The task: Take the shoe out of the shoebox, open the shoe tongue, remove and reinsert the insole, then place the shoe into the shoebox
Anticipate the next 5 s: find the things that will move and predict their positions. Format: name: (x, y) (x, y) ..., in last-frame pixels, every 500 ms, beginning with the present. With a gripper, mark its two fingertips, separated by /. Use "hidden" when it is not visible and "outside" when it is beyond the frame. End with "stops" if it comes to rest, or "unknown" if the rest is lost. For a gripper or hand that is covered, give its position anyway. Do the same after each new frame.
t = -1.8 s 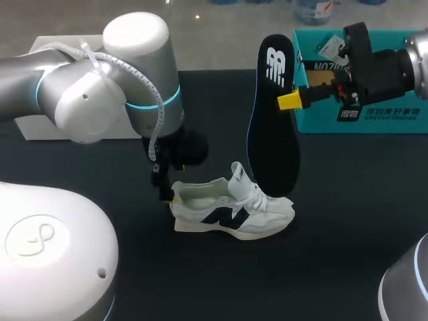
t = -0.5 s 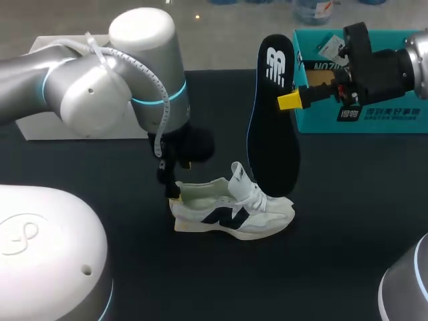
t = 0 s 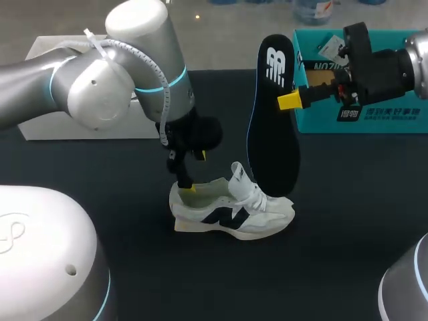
robot's left gripper: (200, 162)/(192, 190) (208, 165)/(200, 191) (208, 165)/(200, 191) (208, 165)/(200, 191) (209, 163)/(202, 190) (221, 166)/(212, 190) (229, 174)/(220, 196) (229, 187)/(225, 198) (228, 193)/(227, 194) stops

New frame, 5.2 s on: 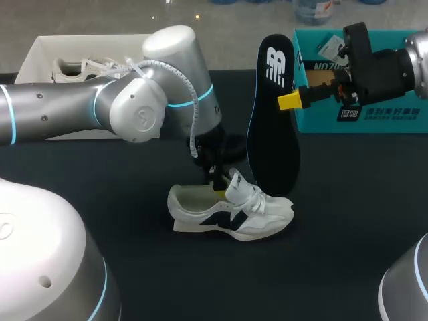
white sneaker: (231, 211) (231, 211) (231, 211) (213, 198) (211, 191) (207, 191) (220, 193) (231, 196) stops
robot's left gripper: (226, 194)/(226, 195) (226, 194)/(226, 195) (226, 194)/(226, 195) (212, 180)/(211, 181) (212, 176)/(211, 176) (213, 175)/(211, 174) (229, 177)/(227, 176) (238, 184)/(236, 183) (256, 183)/(239, 180) (279, 143)/(241, 144) (269, 128)/(230, 135)

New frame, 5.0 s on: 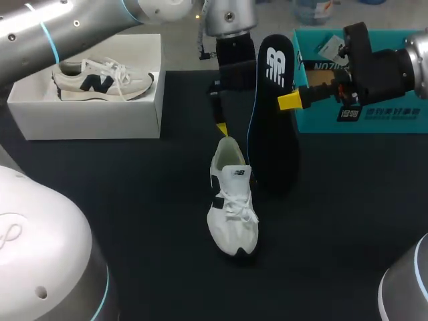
black and blue insole: (274, 118) (285, 110) (299, 103) (313, 97) (326, 90) (317, 87) (308, 84) (300, 82) (295, 84) (289, 87) (282, 87)
robot's left gripper: (269, 128)/(230, 135) (274, 119)/(236, 132) (264, 97)/(231, 121) (255, 86)/(231, 119) (254, 79)/(236, 114) (266, 74)/(253, 107) (278, 72)/(269, 104) (289, 75)/(284, 104) (294, 88)/(292, 99) (292, 93)/(292, 95) (281, 93)/(281, 95)
robot's right gripper: (279, 104)/(279, 103) (291, 95)/(291, 95) (331, 88)/(331, 88) (334, 84)/(333, 84) (338, 72)/(337, 72) (331, 62)/(331, 63) (318, 62)/(318, 62) (301, 61)/(301, 61) (294, 64)/(294, 65) (298, 54)/(295, 69) (324, 75)/(317, 107)

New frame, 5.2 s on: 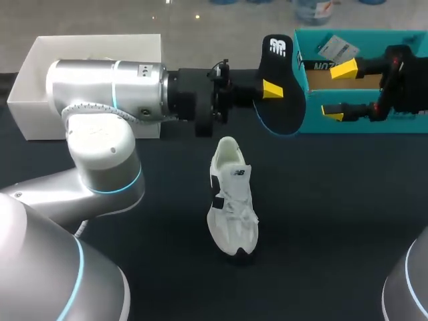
black and blue insole: (279, 88) (276, 86) (271, 86) (269, 88) (264, 85) (261, 83) (255, 85) (253, 88) (252, 93) (251, 103) (252, 109)
robot's left gripper: (282, 94)/(281, 96) (278, 91)/(278, 93) (274, 90)/(274, 93) (272, 93)/(272, 95) (266, 85)/(265, 88) (261, 83)/(261, 86) (257, 78)/(257, 81) (257, 76)/(257, 77) (257, 73)/(256, 73) (255, 76)/(254, 74) (255, 83)/(255, 81)
robot's right gripper: (330, 77)/(323, 109) (326, 93)/(323, 126) (352, 105)/(348, 138) (361, 95)/(357, 127) stops

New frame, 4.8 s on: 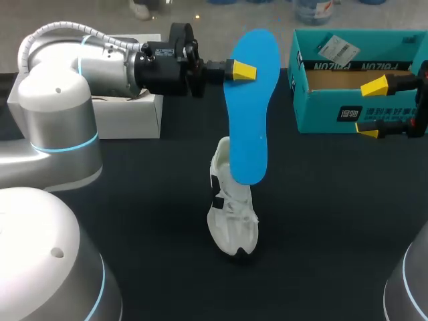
black and blue insole: (251, 105) (253, 115) (255, 124) (257, 131) (259, 132) (261, 130) (263, 127) stops
robot's left gripper: (255, 77)/(255, 75) (258, 87)/(258, 84) (257, 103)/(257, 101) (258, 106)/(258, 103) (261, 106)/(262, 104) (263, 103)/(264, 101) (266, 101)/(267, 98) (265, 100)/(265, 97) stops
robot's right gripper: (361, 95)/(356, 127) (361, 95)/(356, 126) (361, 95)/(356, 127) (341, 97)/(341, 129) (312, 78)/(331, 111) (299, 76)/(331, 104) (276, 80)/(316, 98) (244, 74)/(291, 86) (239, 80)/(288, 81) (239, 78)/(288, 80) (238, 72)/(287, 76)

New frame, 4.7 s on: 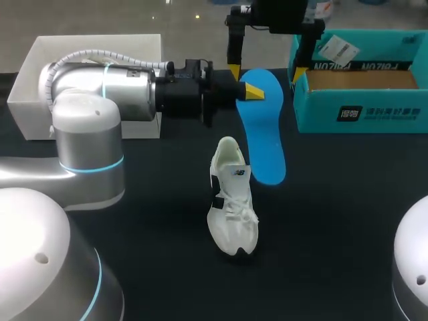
black and blue insole: (263, 125) (260, 124) (257, 124) (257, 124) (256, 125) (254, 125) (252, 126) (251, 125) (251, 112) (249, 96) (249, 89)
robot's left gripper: (263, 99)/(263, 96) (261, 98)/(261, 96) (257, 98)/(258, 95) (257, 99)/(257, 97) (256, 98)/(256, 95) (257, 97)/(257, 95) (254, 101)/(255, 98) (255, 96)/(255, 94) (253, 87)/(254, 85) (252, 80)/(252, 80) (251, 83)/(252, 85)
robot's right gripper: (239, 79)/(289, 81) (247, 71)/(296, 77) (276, 74)/(318, 84) (290, 82)/(320, 99) (296, 84)/(318, 104) (308, 101)/(315, 124) (316, 98)/(307, 122) (312, 91)/(306, 116) stops

